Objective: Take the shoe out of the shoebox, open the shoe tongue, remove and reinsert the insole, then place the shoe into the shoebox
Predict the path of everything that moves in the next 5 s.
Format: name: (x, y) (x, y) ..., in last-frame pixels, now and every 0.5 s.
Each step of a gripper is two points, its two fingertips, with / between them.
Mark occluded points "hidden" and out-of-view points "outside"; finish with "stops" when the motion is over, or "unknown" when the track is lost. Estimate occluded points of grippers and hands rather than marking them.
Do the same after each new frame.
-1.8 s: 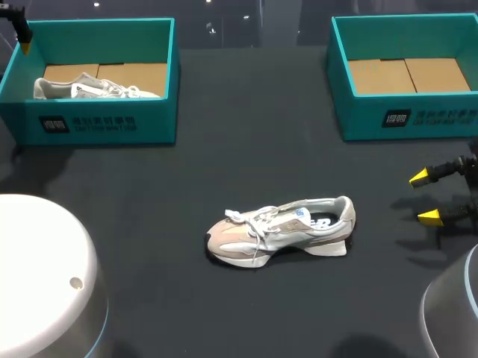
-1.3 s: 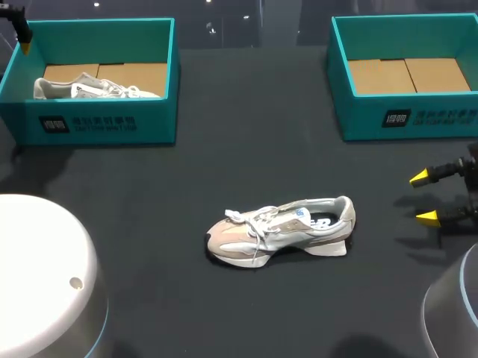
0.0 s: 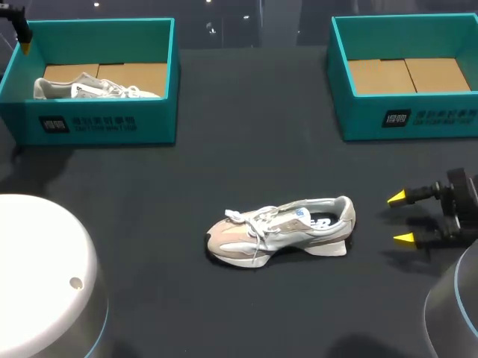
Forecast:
robot's left gripper: (23, 52)/outside (23, 52)/outside (23, 52)/outside (23, 52)/outside (23, 52)/outside (23, 52)/outside (23, 52)/outside (23, 52)/outside (23, 52)/outside (23, 52)/outside (55, 64)/(8, 68)
robot's right gripper: (396, 242)/(390, 209) (378, 245)/(373, 212) (364, 249)/(359, 216) (353, 247)/(348, 213) (345, 247)/(340, 214) (335, 248)/(331, 215) (326, 250)/(321, 216) (320, 248)/(316, 218) stops

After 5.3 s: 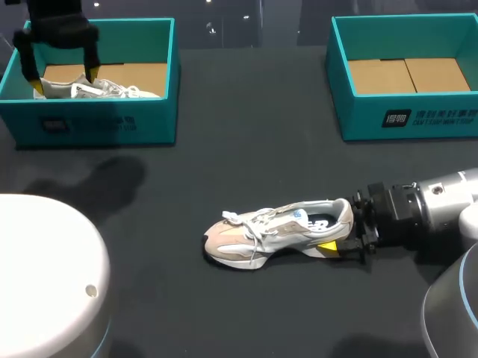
robot's left gripper: (86, 82)/(41, 92) (86, 79)/(47, 91) (122, 93)/(98, 112) (164, 114)/(159, 143) (166, 118)/(165, 148) (203, 152)/(227, 183) (217, 159)/(251, 187) (231, 179)/(274, 195) (246, 185)/(291, 189) (256, 193)/(299, 195) (271, 205)/(313, 210)

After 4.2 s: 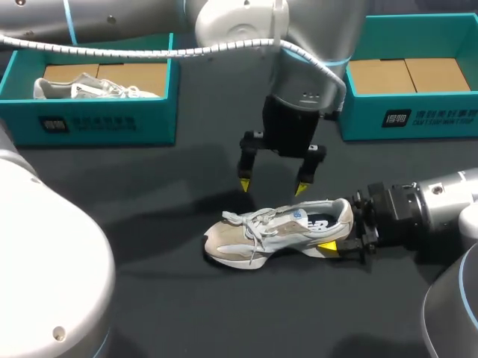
robot's left gripper: (248, 188)/(293, 191) (263, 198)/(306, 200) (272, 210)/(313, 215) (275, 217)/(313, 224) (270, 222)/(299, 230) (280, 222)/(293, 226) (280, 219)/(282, 220) (251, 219)/(253, 219) (229, 234)/(231, 234) (203, 238)/(233, 242) (217, 215)/(254, 216)

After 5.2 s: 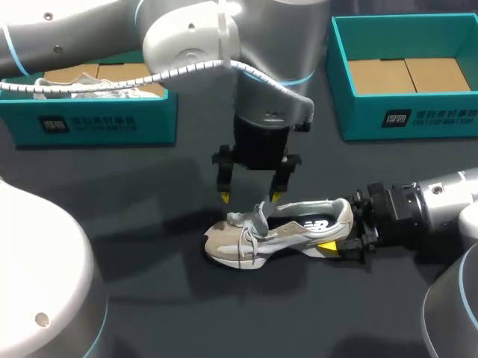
robot's left gripper: (229, 201)/(268, 200) (287, 185)/(310, 188) (311, 175)/(311, 175) (311, 174)/(311, 174) (313, 178)/(313, 178) (309, 185)/(309, 185) (304, 204)/(305, 204) (305, 210)/(305, 211) (308, 213)/(308, 213) (311, 224)/(311, 225) (301, 239)/(301, 239)

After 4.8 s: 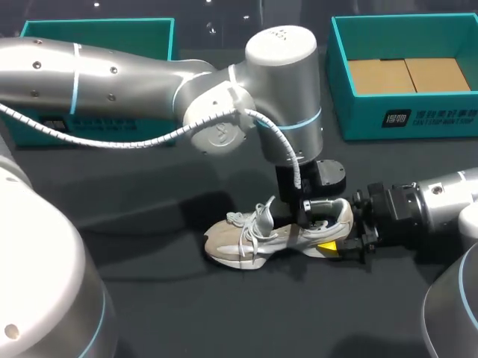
blue and black insole: (280, 233) (280, 234) (280, 235) (280, 236) (280, 234) (280, 230) (281, 224) (284, 217) (294, 214) (303, 213) (303, 213)
robot's left gripper: (303, 234)/(303, 234) (298, 243)/(298, 243) (298, 239)/(299, 245) (298, 235)/(300, 248) (295, 232)/(296, 235) (294, 230)/(295, 231) (288, 218)/(289, 219) (296, 207)/(297, 208) (310, 199)/(311, 200) (317, 193)/(324, 208) (319, 195)/(326, 209)

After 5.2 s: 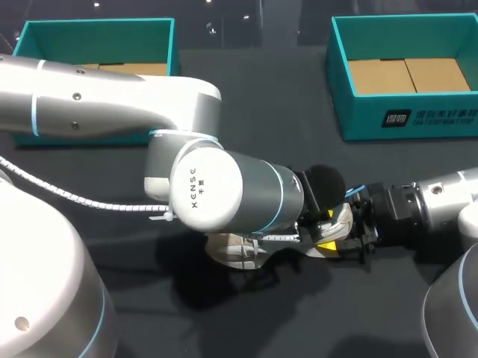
blue and black insole: (303, 213) (305, 211) (310, 207) (322, 198) (346, 184) (352, 174) (349, 167) (329, 166) (310, 166) (292, 158) (279, 156)
robot's left gripper: (322, 199)/(328, 213) (317, 200)/(323, 212) (331, 202)/(332, 204) (341, 191)/(342, 193) (369, 175)/(370, 177) (386, 150)/(388, 152) (379, 153)/(381, 154) (347, 151)/(348, 152) (325, 155)/(326, 157) (303, 142)/(304, 143) (290, 139)/(290, 140)

